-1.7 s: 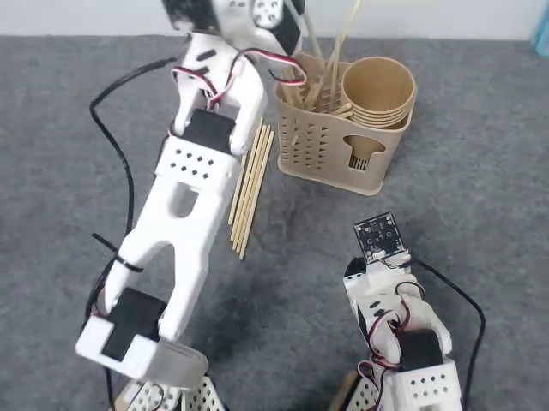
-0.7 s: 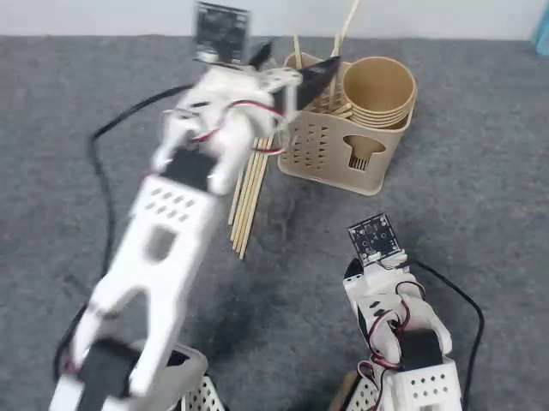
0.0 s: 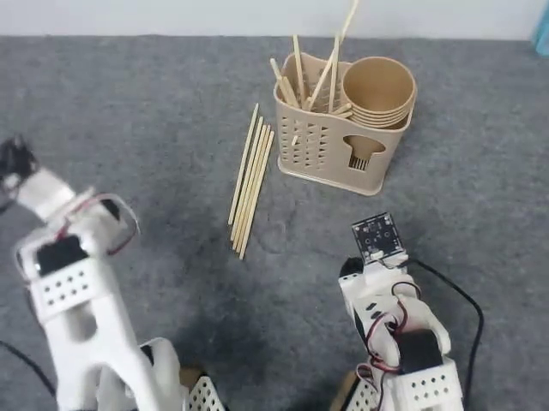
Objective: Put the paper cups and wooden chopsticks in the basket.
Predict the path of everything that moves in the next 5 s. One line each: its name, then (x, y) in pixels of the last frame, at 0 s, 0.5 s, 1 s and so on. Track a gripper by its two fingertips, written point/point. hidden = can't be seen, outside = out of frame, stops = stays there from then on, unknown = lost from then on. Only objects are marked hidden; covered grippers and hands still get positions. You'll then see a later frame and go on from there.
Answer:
wooden chopstick: (257, 195) (257, 195) (257, 195) (257, 195) (256, 199) (283, 230) (318, 264) (332, 277) (332, 277) (330, 275) (332, 269)
left gripper: (96, 208)/(112, 202) (105, 238)/(118, 234) (110, 256)/(122, 253) stops
right gripper: (347, 260)/(356, 259) (297, 237)/(307, 235) (265, 220)/(275, 217) (257, 211)/(268, 210) (253, 206)/(262, 206) (279, 230)/(286, 229) (312, 260)/(320, 257) (324, 272)/(334, 268) (310, 253)/(324, 247) (301, 239)/(313, 233) (306, 232)/(314, 229)

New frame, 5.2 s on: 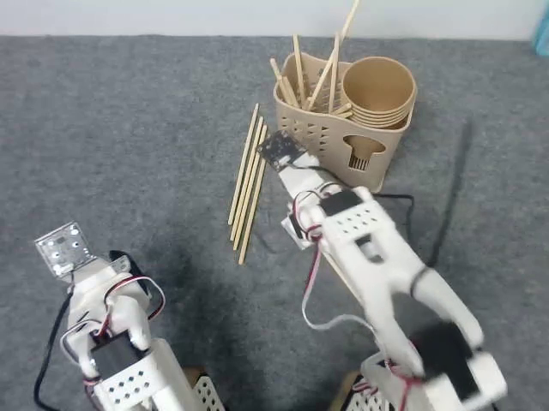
wooden chopstick: (335, 268) (341, 228) (345, 165) (345, 107) (324, 84) (314, 99) (307, 110) stops
right gripper: (309, 229)/(316, 226) (316, 186)/(325, 183) (328, 119)/(343, 116) (341, 34)/(359, 33) (336, 8)/(350, 8) (340, 6)/(356, 6) (288, 90)/(306, 86) (249, 174)/(267, 170) (249, 205)/(264, 204) (248, 204)/(260, 204) (250, 205)/(259, 205)

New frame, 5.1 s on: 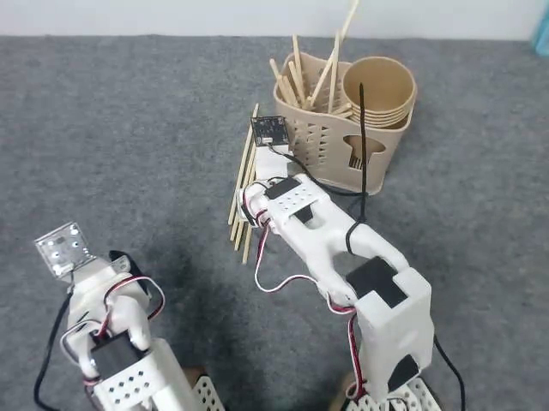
wooden chopstick: (255, 198) (279, 227) (295, 250) (297, 255) (295, 257) (307, 258) (323, 238) (345, 139) (335, 49) (320, 65) (315, 104)
right gripper: (250, 205)/(258, 205) (276, 234)/(284, 232) (291, 252)/(302, 250) (287, 241)/(300, 238) (282, 231)/(291, 228) (292, 226)/(300, 223) (302, 194)/(312, 190) (338, 97)/(353, 94) (320, 0)/(337, 0) (310, 1)/(327, 0) (327, 20)/(353, 18)

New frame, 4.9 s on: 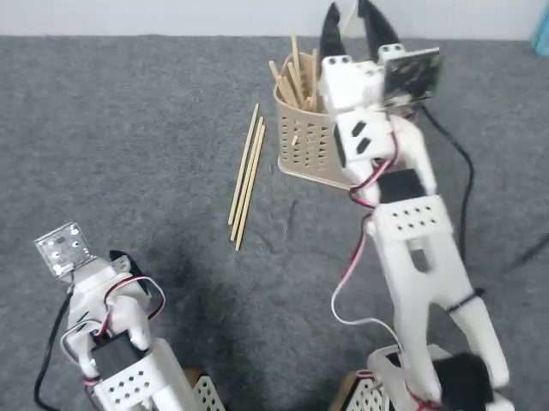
wooden chopstick: (250, 187) (250, 187) (250, 187) (250, 186) (250, 187) (256, 201) (273, 224) (311, 258) (327, 254) (334, 253) (335, 255)
wooden chopstick: (247, 178) (247, 178) (247, 178) (247, 178) (247, 180) (254, 194) (271, 218) (307, 253) (316, 261) (319, 265) (319, 265)
right gripper: (334, 3)/(360, 0) (300, 92)/(326, 91) (258, 157)/(277, 156) (241, 194)/(256, 193) (240, 200)/(253, 200) (249, 206)/(259, 205) (267, 220)/(276, 219) (303, 252)/(312, 247) (316, 241)/(326, 236) (319, 231)/(328, 227) (316, 226)/(325, 222)

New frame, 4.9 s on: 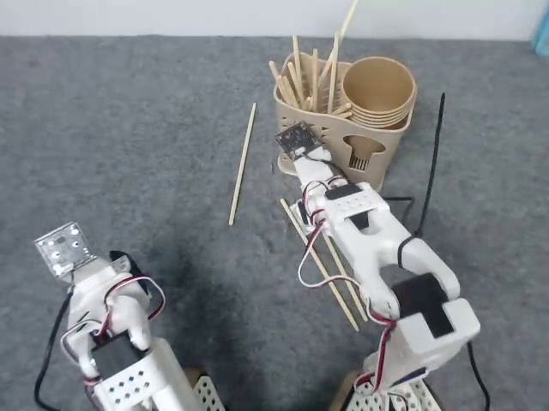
wooden chopstick: (334, 253) (341, 264) (349, 275) (343, 201) (342, 139) (342, 86) (340, 76) (337, 97) stops
right gripper: (316, 224)/(324, 221) (319, 232)/(327, 228) (323, 239)/(330, 235) (314, 159)/(325, 156) (323, 95)/(334, 93) (337, 41)/(347, 41) (345, 44)/(362, 44) (347, 85)/(377, 84) (290, 229)/(307, 223) (293, 230)/(306, 225) (296, 230)/(306, 226)

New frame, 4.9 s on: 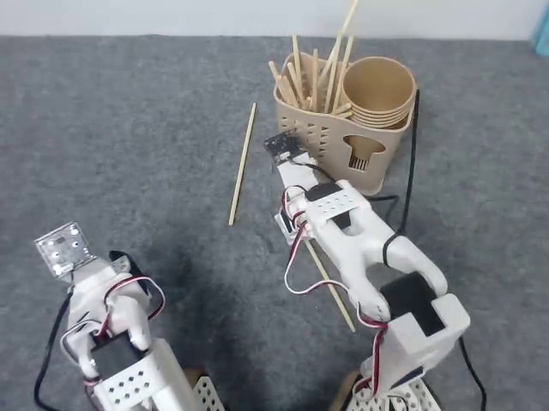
wooden chopstick: (319, 265) (325, 270) (339, 276) (341, 245) (344, 110) (348, 62) (344, 73) (333, 92) (331, 96) stops
left gripper: (110, 253)/(122, 253) (110, 253)/(122, 253) (110, 253)/(122, 253) (110, 253)/(122, 253) (110, 253)/(122, 253) (110, 253)/(122, 253) (110, 253)/(122, 253) (110, 253)/(122, 253) (111, 254)/(123, 252) (118, 250)/(131, 245) (132, 223)/(150, 219)
right gripper: (296, 230)/(305, 226) (298, 230)/(306, 227) (311, 232)/(319, 229) (320, 213)/(332, 209) (333, 79)/(347, 77) (343, 13)/(355, 14) (363, 33)/(380, 34) (389, 55)/(421, 56) (381, 193)/(390, 191) (378, 264)/(389, 263) (375, 273)/(385, 273)

